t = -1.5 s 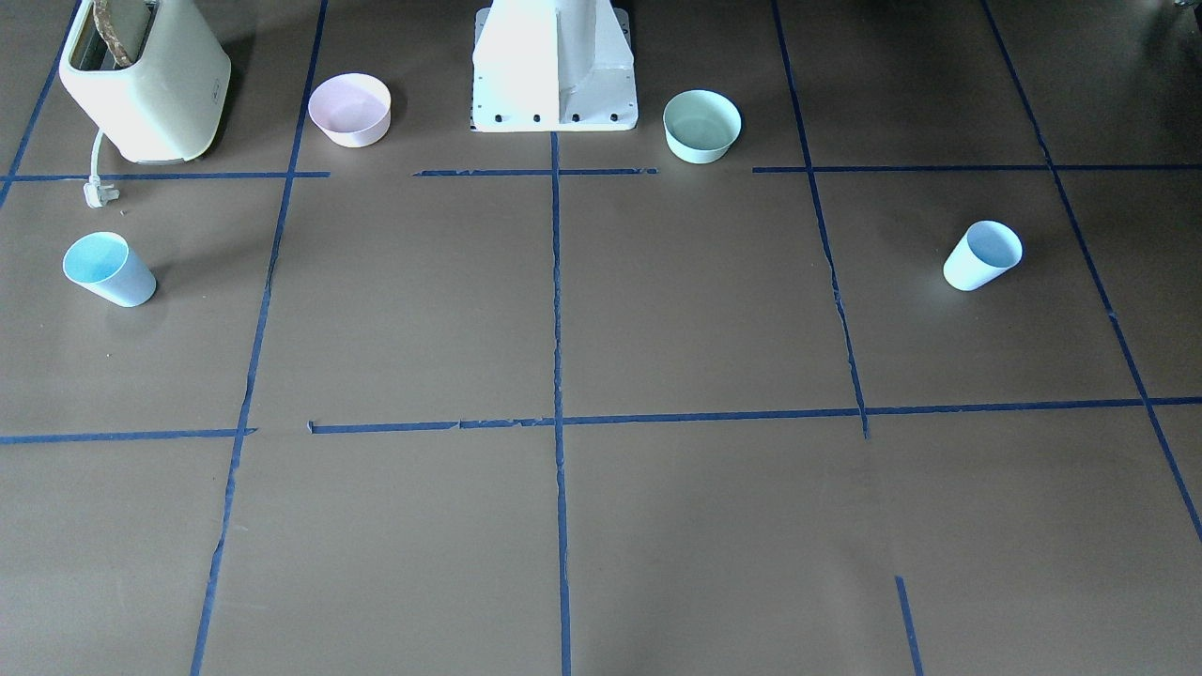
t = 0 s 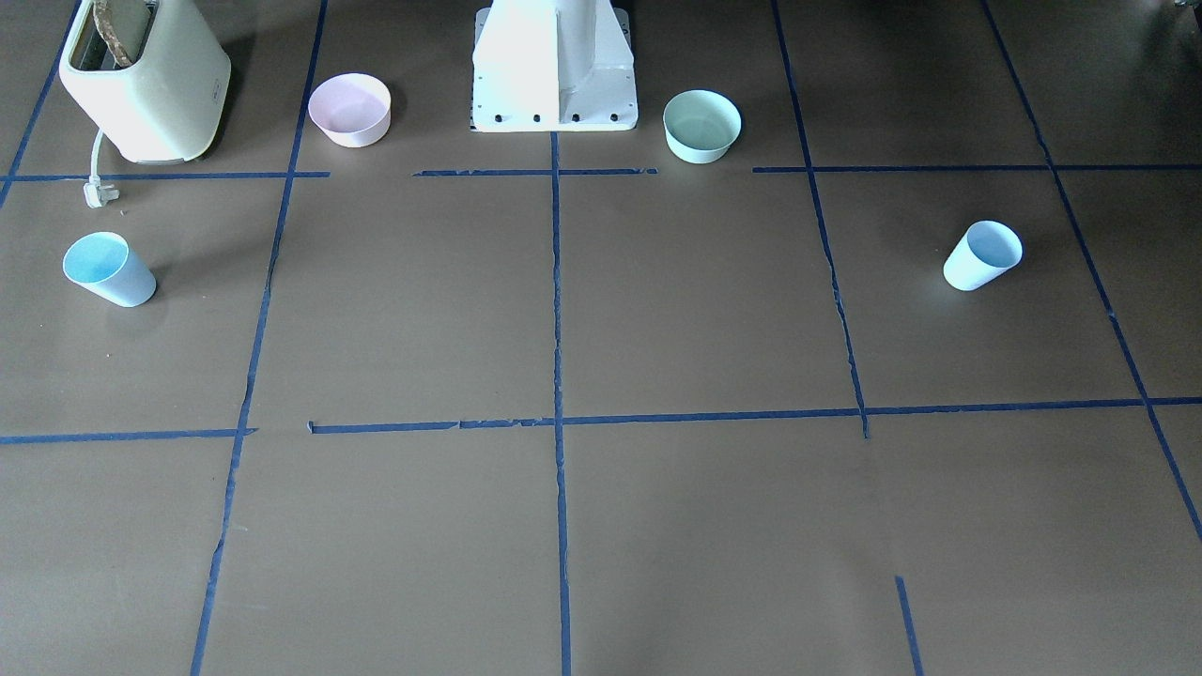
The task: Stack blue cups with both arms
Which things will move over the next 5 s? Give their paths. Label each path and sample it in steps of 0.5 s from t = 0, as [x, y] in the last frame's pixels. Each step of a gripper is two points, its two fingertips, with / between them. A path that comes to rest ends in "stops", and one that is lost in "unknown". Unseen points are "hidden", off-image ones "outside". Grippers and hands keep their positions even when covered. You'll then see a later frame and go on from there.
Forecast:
light blue cup: [980, 255] [980, 255] [980, 255] [980, 255] [980, 255] [917, 268] [836, 283] [752, 293] [662, 287] [571, 281] [552, 281]
robot's left gripper: outside outside/[1176, 231] [1108, 253]/[1048, 249] [1059, 251]/[1002, 249] [1042, 248]/[986, 246] [1019, 249]/[977, 247] [962, 274]/[957, 274] [730, 296]/[728, 295] [591, 280]/[588, 279] [576, 277]/[574, 277] [579, 281]/[577, 281]

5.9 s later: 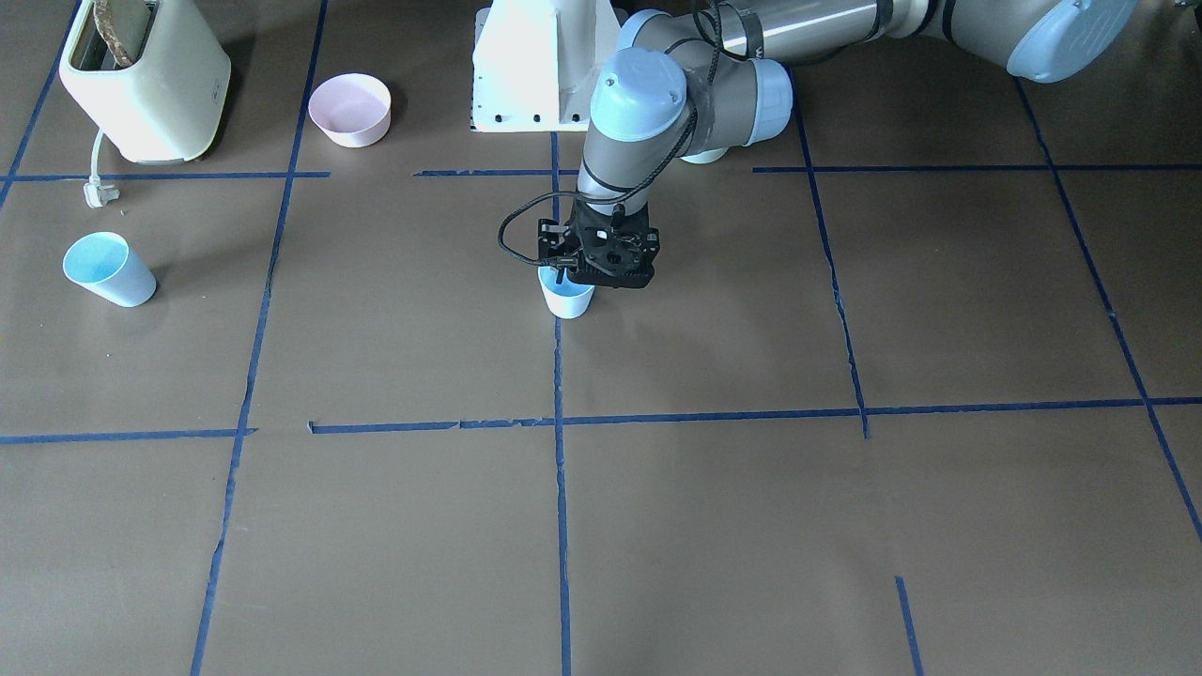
light blue cup: [109, 269] [109, 269] [109, 269] [111, 268] [120, 268] [129, 267] [233, 265] [343, 263] [418, 260] [493, 256] [557, 253]
robot's left gripper: [610, 281]/[563, 277] [647, 275]/[580, 269] [649, 275]/[582, 269] [651, 275]/[583, 268] [651, 275]/[583, 268] [655, 278]/[586, 271] [699, 276]/[627, 268] [747, 282]/[675, 277] [763, 287]/[691, 283] stops
robot's right gripper: outside [15, 263]/outside [86, 259]/[17, 270] [101, 263]/[35, 272] [114, 267]/[60, 275] [117, 277]/[114, 278] [192, 280]/[189, 281] [324, 277]/[321, 278] [438, 260]/[435, 261] [505, 265]/[502, 266] [537, 261]/[534, 262]

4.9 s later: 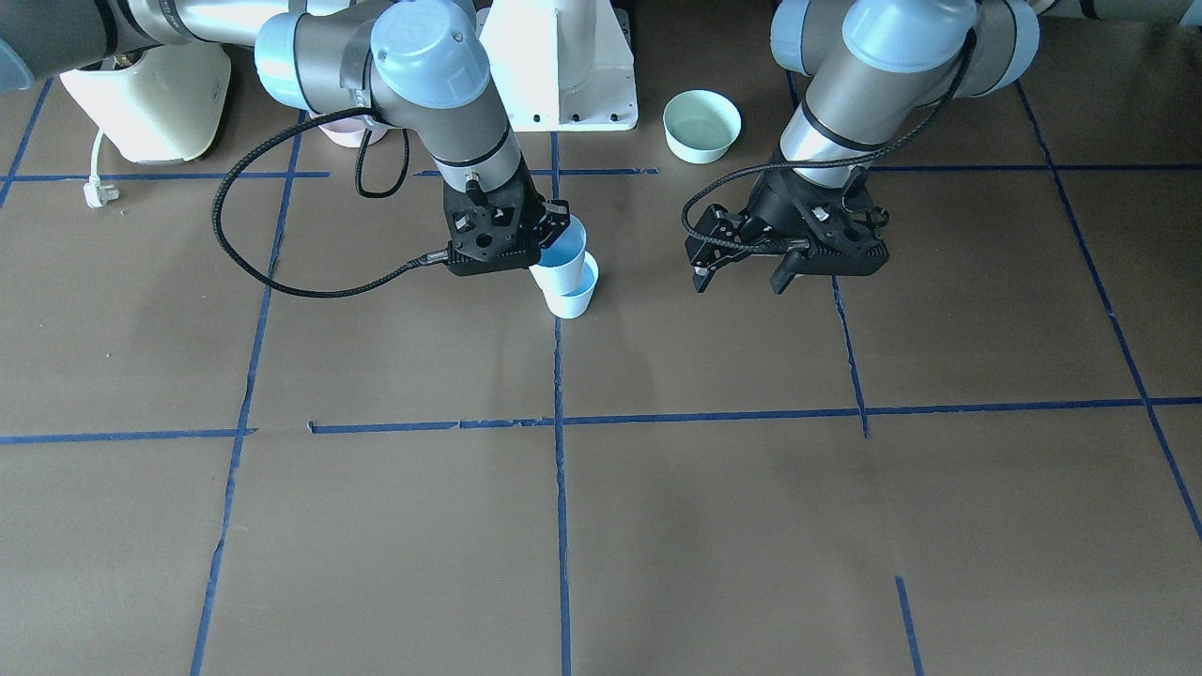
robot's left gripper: [770, 288]/[699, 286] [770, 288]/[699, 286] [770, 288]/[699, 286] [770, 287]/[698, 285] [769, 286]/[698, 284] [798, 293]/[728, 290] [984, 325]/[909, 314] outside/[1187, 311] outside outside outside
robot's right gripper: [533, 262]/[531, 263] [546, 255]/[543, 256] [548, 252]/[545, 253] [545, 258]/[543, 258] [547, 261]/[535, 262] [530, 250]/[464, 260] [297, 287]/[219, 302] [10, 318]/outside outside outside outside

